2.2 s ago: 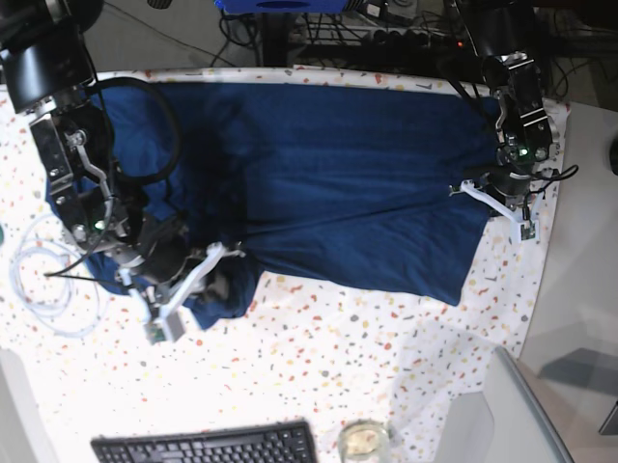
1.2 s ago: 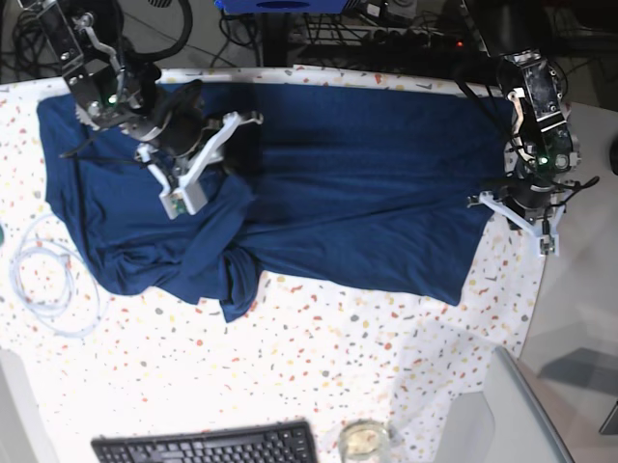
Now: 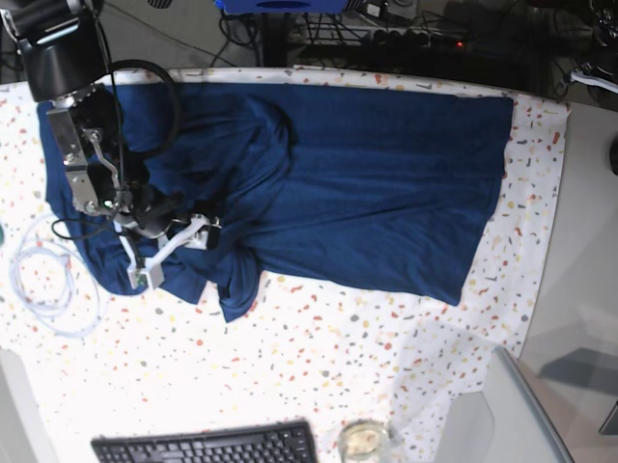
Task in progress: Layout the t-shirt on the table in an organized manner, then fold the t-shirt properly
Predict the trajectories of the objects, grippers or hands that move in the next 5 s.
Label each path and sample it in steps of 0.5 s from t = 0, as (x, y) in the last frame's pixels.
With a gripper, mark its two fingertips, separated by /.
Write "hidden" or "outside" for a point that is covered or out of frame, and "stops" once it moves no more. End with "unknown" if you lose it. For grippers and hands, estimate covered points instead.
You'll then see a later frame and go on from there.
robot's left gripper: (602, 96)/(602, 96) (599, 96)/(599, 96) (602, 96)/(602, 96) (602, 76)/(602, 76) (601, 70)/(601, 70) (599, 72)/(598, 72) (585, 95)/(585, 95) (486, 134)/(475, 139) (445, 145)/(419, 166) (439, 144)/(418, 161) (446, 146)/(446, 146)
robot's right gripper: (209, 248)/(172, 242) (199, 241)/(199, 241) (265, 232)/(264, 232) (400, 186)/(399, 186) (441, 173)/(429, 182) (426, 138)/(400, 168) (451, 151)/(425, 180) (271, 248)/(230, 261) (259, 227)/(219, 239) (254, 227)/(214, 239) (254, 227)/(214, 239)

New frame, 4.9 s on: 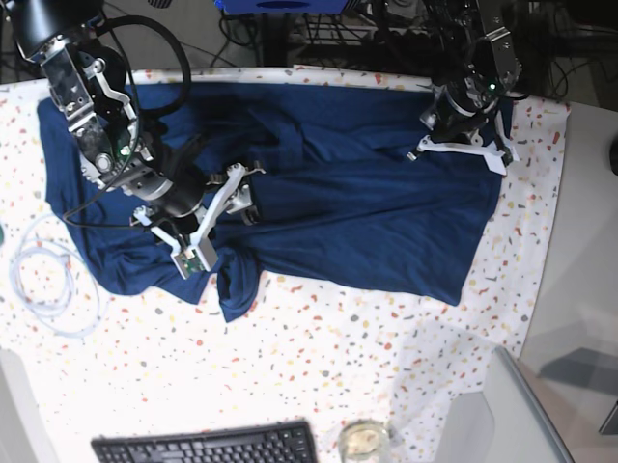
navy blue t-shirt: (274, 187) (274, 187) (274, 187) (274, 187) (274, 187) (274, 187) (274, 187) (274, 187) (268, 187) (257, 187) (257, 187)
robot's left gripper: (443, 144)/(443, 144) (471, 159)/(470, 159) (502, 144)/(502, 144) (502, 137)/(501, 138) (542, 120)/(528, 135) (499, 129)/(499, 129) (500, 126)/(500, 126) (504, 182)/(504, 182) (501, 155)/(501, 155) (479, 219)/(479, 219) (441, 277)/(441, 277)
robot's right gripper: (254, 227)/(214, 239) (254, 227)/(214, 239) (254, 227)/(214, 239) (195, 215)/(157, 216) (79, 151)/(77, 151) (51, 127)/(50, 127) (37, 129)/(36, 129) (71, 213)/(70, 213) (36, 199)/(35, 199) (33, 228)/(32, 227) (60, 236)/(60, 236)

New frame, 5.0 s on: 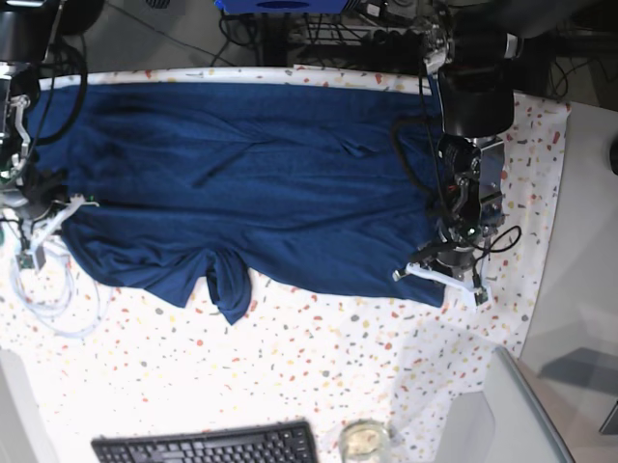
navy blue t-shirt: (257, 187) (268, 189) (272, 189) (272, 189) (272, 189) (270, 191) (270, 191) (270, 191) (270, 194) (268, 201) (268, 203)
robot's left gripper: (441, 277)/(441, 277) (494, 239)/(494, 239) (495, 268)/(495, 268) (498, 259)/(498, 259) (498, 261)/(498, 261) (497, 257)/(497, 257) (507, 271)/(480, 286) (488, 281)/(471, 288) (478, 312)/(476, 313) (480, 326)/(478, 327) (482, 321)/(480, 321)
robot's right gripper: (60, 236)/(60, 236) (63, 261)/(63, 261) (116, 297)/(86, 295) (113, 286)/(111, 286) (110, 291)/(109, 291) (110, 312)/(109, 312) (112, 308)/(111, 308) (113, 302)/(112, 302) (113, 313)/(112, 313) (68, 326)/(67, 326) (60, 319)/(59, 319)

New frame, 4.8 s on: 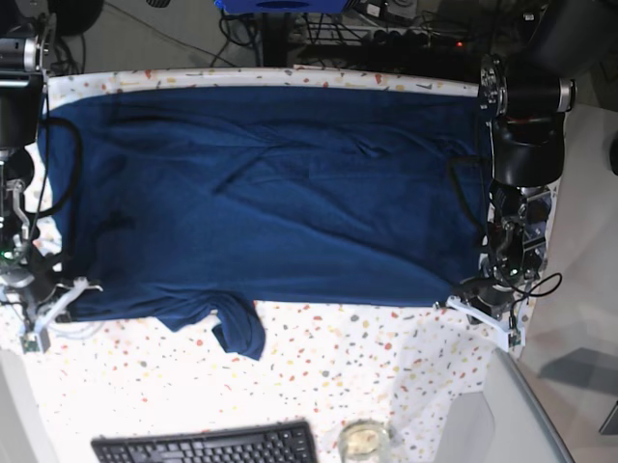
navy blue t-shirt: (268, 204) (268, 203) (265, 197) (261, 189) (258, 172) (260, 166) (261, 160) stops
robot's left gripper: (480, 317)/(478, 317) (482, 322)/(480, 322) (476, 305)/(475, 306) (509, 251)/(507, 251) (499, 223)/(497, 224) (522, 193)/(520, 193) (505, 178)/(504, 178) (501, 151)/(499, 152) (500, 151)/(499, 151) (512, 187)/(511, 187) (494, 173)/(493, 173)
robot's right gripper: (65, 324)/(64, 324) (74, 304)/(73, 304) (86, 305)/(85, 305) (72, 253)/(71, 253) (62, 230)/(61, 230) (68, 182)/(67, 182) (64, 184)/(63, 184) (74, 160)/(73, 160) (71, 165)/(52, 169) (55, 220)/(53, 220) (50, 221)/(50, 221)

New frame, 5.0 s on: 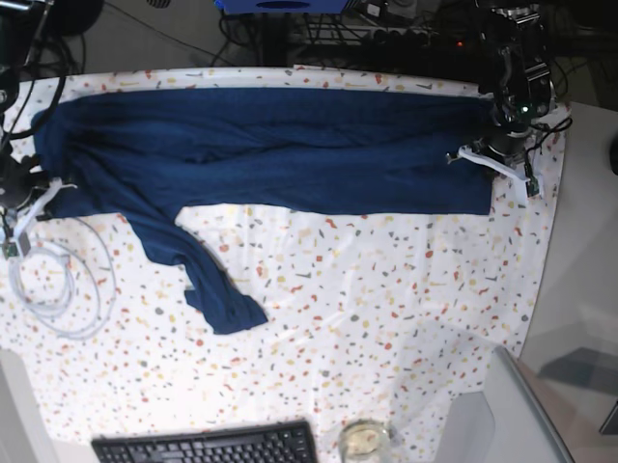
robot's left gripper: (494, 173)/(493, 173) (493, 171)/(493, 171) (494, 170)/(494, 171) (503, 188)/(502, 188) (527, 164)/(526, 164) (562, 139)/(562, 139) (560, 136)/(560, 136) (560, 137)/(560, 137) (559, 139)/(559, 139) (587, 118)/(587, 118) (583, 99)/(583, 99)
robot's right gripper: (50, 221)/(50, 221) (54, 208)/(53, 208) (44, 209)/(43, 209) (39, 247)/(38, 247) (210, 292)/(181, 311) (235, 283)/(215, 294) (219, 309)/(219, 310) (217, 252)/(216, 253) (269, 163)/(269, 163) (259, 243)/(221, 266) (222, 285)/(186, 293)

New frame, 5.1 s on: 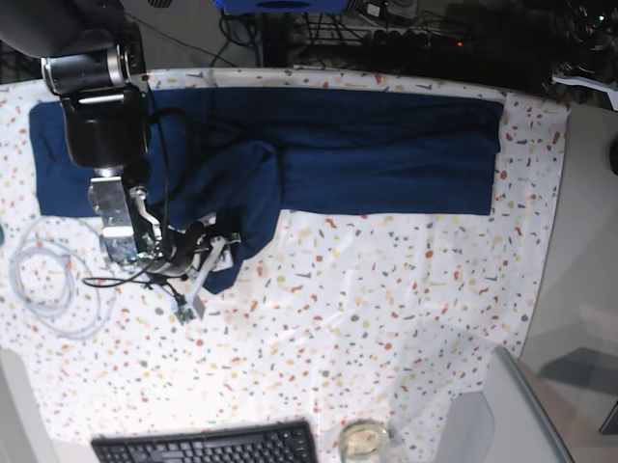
robot's left gripper: (584, 97)/(584, 97) (588, 95)/(588, 95) (598, 94)/(598, 94) (597, 89)/(596, 89) (596, 83)/(596, 84) (590, 82)/(590, 82) (590, 82)/(590, 82) (584, 85)/(584, 85) (583, 87)/(583, 87) (582, 93)/(582, 93) (582, 99)/(582, 99)
robot's right gripper: (225, 269)/(189, 277) (251, 287)/(250, 287) (395, 241)/(394, 242) (472, 199)/(472, 200) (471, 178)/(471, 179) (451, 177)/(450, 178) (476, 167)/(474, 171) (376, 240)/(352, 259) (194, 208)/(193, 208) (170, 161)/(169, 161) (176, 214)/(176, 214)

